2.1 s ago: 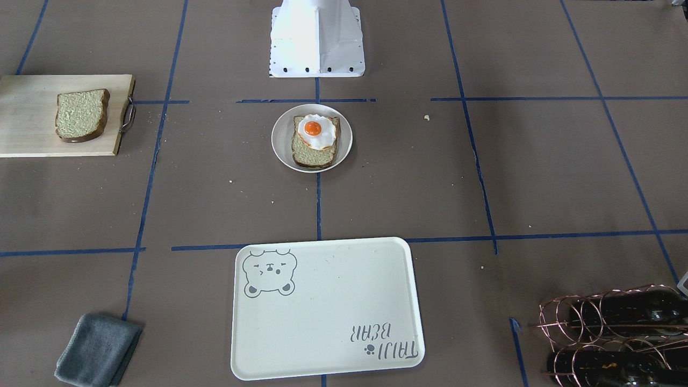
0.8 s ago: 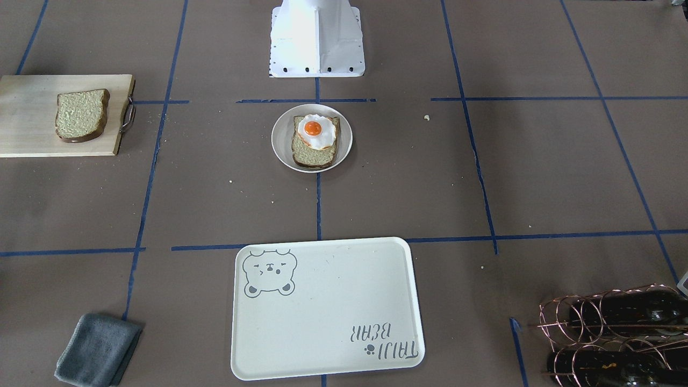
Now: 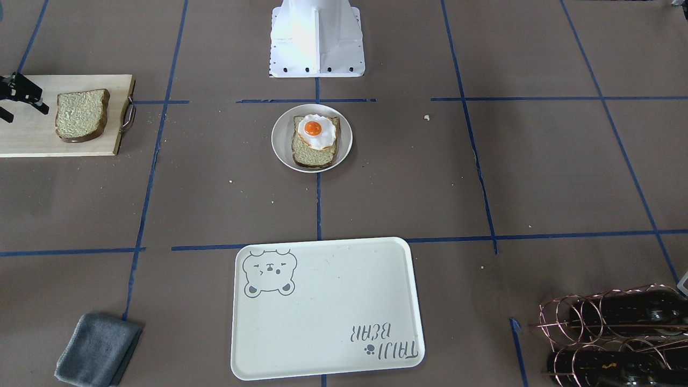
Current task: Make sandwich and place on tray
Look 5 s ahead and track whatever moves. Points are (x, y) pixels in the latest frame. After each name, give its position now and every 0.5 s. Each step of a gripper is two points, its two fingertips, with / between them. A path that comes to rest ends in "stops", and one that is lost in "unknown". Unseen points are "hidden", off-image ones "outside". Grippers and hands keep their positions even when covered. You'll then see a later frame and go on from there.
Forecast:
plain bread slice: (82, 115) (82, 115) (82, 115) (80, 114) (84, 112) (95, 109) (106, 106) (150, 109) (213, 113) (273, 116) (318, 119)
robot's right gripper: (47, 113)/(14, 120) (65, 116)/(37, 122) (70, 115)/(45, 121) (69, 116)/(51, 120) (63, 118)/(60, 119) (67, 114)/(64, 115) (77, 105)/(75, 105) (122, 107)/(121, 108) (207, 113)/(206, 114) (282, 115)/(281, 116) (301, 118)/(299, 119)

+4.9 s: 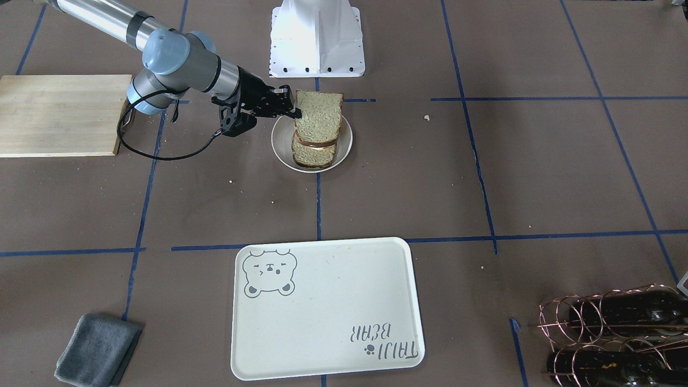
plain bread slice: (318, 118) (317, 123) (317, 128) stops
robot's left gripper: outside outside outside outside (650, 141)/(620, 128) (516, 151)/(492, 143) (408, 143)/(390, 139) (372, 140)/(355, 137) (356, 132)/(343, 130) (347, 132)/(339, 130) (341, 134)/(336, 133)
robot's right gripper: (299, 117)/(298, 117) (299, 125)/(297, 126) (297, 128)/(295, 129) (300, 127)/(292, 130) (284, 135)/(259, 145) (194, 165)/(171, 171) (153, 176)/(128, 181) stops

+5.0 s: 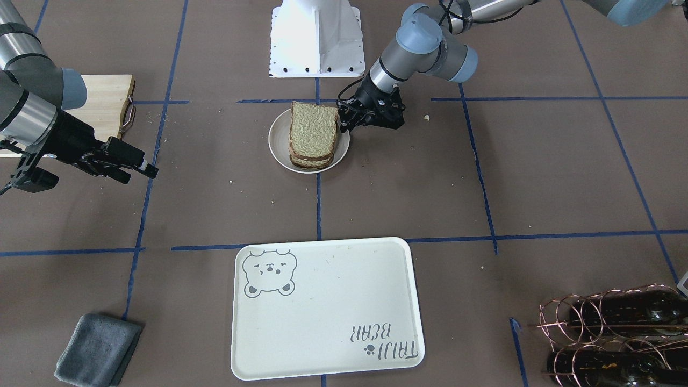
plain bread slice: (313, 131) (311, 130) (309, 131) (321, 189) (329, 239) (332, 277) (332, 297) (326, 294) stops
round white plate: (308, 140) (306, 138) (305, 139) (316, 195) (325, 245) (329, 283) (329, 303) (326, 300) stops
bread slice with egg: (312, 143) (309, 141) (307, 143) (319, 197) (327, 244) (330, 281) (330, 301) (326, 297) stops
robot's left gripper: (341, 134)/(336, 134) (341, 137)/(339, 136) (337, 136)/(336, 135) (346, 160)/(345, 160) (355, 233)/(354, 234) (361, 270)/(360, 271) (354, 266)/(353, 268) (353, 257)/(345, 266) (377, 230)/(367, 238) (454, 180)/(442, 181) (615, 161)/(592, 156)
robot's right gripper: (155, 175)/(130, 180) (154, 174)/(129, 180) (154, 174)/(129, 179) (152, 172)/(127, 177) (148, 167)/(123, 173) (146, 166)/(122, 172) (146, 166)/(121, 172) (145, 166)/(121, 171) (142, 167)/(118, 172) (101, 175)/(73, 183) (11, 189)/outside

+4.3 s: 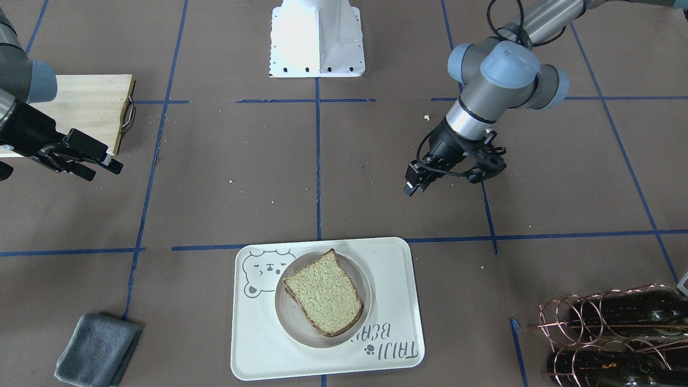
robot's left gripper: (417, 193)/(406, 197) (553, 169)/(536, 166) outside outside outside outside outside stops
robot's right gripper: (120, 171)/(94, 177) (51, 186)/(15, 196) outside outside outside outside outside outside outside stops

